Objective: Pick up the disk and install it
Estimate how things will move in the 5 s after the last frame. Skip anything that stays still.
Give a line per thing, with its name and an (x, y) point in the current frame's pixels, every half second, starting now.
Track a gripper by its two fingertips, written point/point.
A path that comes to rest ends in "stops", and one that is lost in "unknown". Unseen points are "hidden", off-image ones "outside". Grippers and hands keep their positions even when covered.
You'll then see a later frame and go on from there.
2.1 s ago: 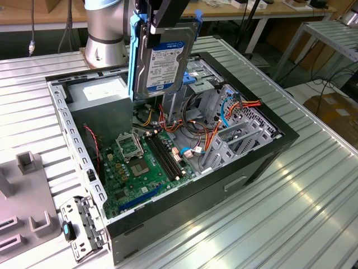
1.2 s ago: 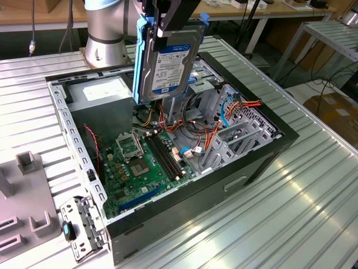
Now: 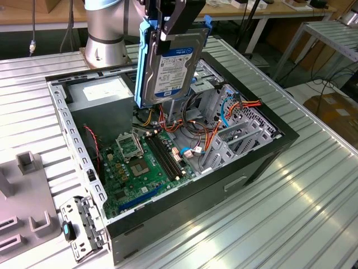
hard disk in blue caddy: (170, 64) (173, 65) (175, 65) (177, 66) (179, 67) (181, 69) (183, 70) (185, 72) (188, 73) (191, 75) (193, 77)
gripper: (155, 43)/(163, 53) (156, 44)/(164, 54) (159, 44)/(167, 54) (162, 45)/(170, 55) (163, 46)/(172, 56) (165, 48)/(174, 58) (167, 49)/(175, 59) (169, 51)/(178, 61) (173, 51)/(182, 61) (176, 53)/(185, 63) (178, 56)/(188, 66)

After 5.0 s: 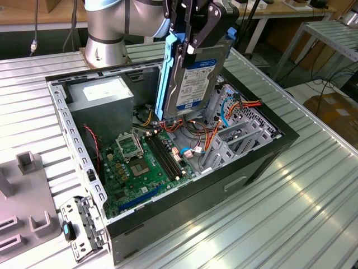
hard disk in blue caddy: (193, 77) (196, 79) (199, 82) (201, 84) (205, 85) (208, 86) (212, 88) (215, 89) (220, 90) (224, 91) (228, 92)
gripper: (178, 56)/(188, 66) (181, 58)/(190, 68) (184, 60)/(193, 71) (186, 63)/(196, 73) (189, 65)/(199, 75) (194, 66)/(204, 77) (199, 67)/(209, 78) (203, 68)/(213, 78) (208, 69)/(219, 79) (213, 69)/(224, 79) (218, 70)/(229, 80)

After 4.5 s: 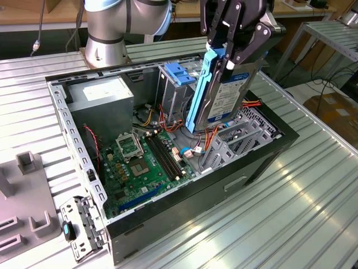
hard disk in blue caddy: (224, 91) (228, 92) (232, 93) (235, 93) (238, 93) (241, 94) (243, 94) (246, 95) (248, 95) (250, 96) (253, 98)
gripper: (213, 69)/(224, 79) (218, 70)/(229, 80) (223, 71)/(234, 80) (227, 71)/(238, 81) (230, 71)/(241, 81) (232, 72)/(243, 81) (235, 72)/(246, 81) (238, 73)/(249, 82) (240, 74)/(251, 83) (246, 74)/(257, 83) (248, 76)/(259, 85)

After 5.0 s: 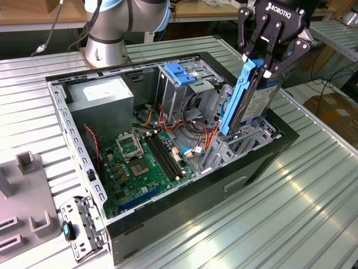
hard disk in blue caddy: (253, 98) (252, 100) (251, 102) (251, 104) (250, 104) (250, 105) (248, 107) (242, 120) (236, 132) (230, 145) (230, 145)
gripper: (248, 76)/(259, 85) (246, 80)/(256, 89) (247, 83)/(257, 92) (247, 85)/(257, 94) (247, 86)/(257, 95) (246, 86)/(256, 95) (246, 87)/(256, 96) (245, 88)/(255, 97) stops

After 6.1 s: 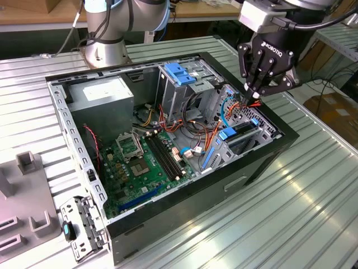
gripper: (248, 102)/(249, 102) (249, 105)/(250, 105) (249, 108)/(249, 109) (248, 115)/(248, 115) (247, 119)/(247, 119) (245, 122)/(245, 122) (243, 125)/(243, 125) (241, 128)/(242, 128) (241, 128)/(241, 129) (243, 126)/(243, 126) (243, 126)/(243, 126)

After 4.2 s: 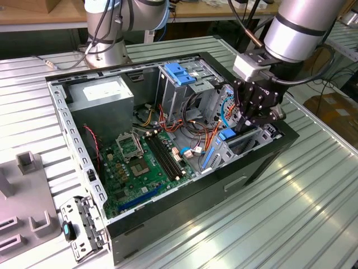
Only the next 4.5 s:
gripper: (242, 127)/(242, 127) (243, 126)/(243, 126) (243, 126)/(243, 126) (243, 126)/(243, 126) (244, 123)/(244, 123) (246, 121)/(246, 121) (247, 120)/(247, 120) (250, 118)/(250, 118) (253, 117)/(254, 117) (256, 113)/(256, 113)

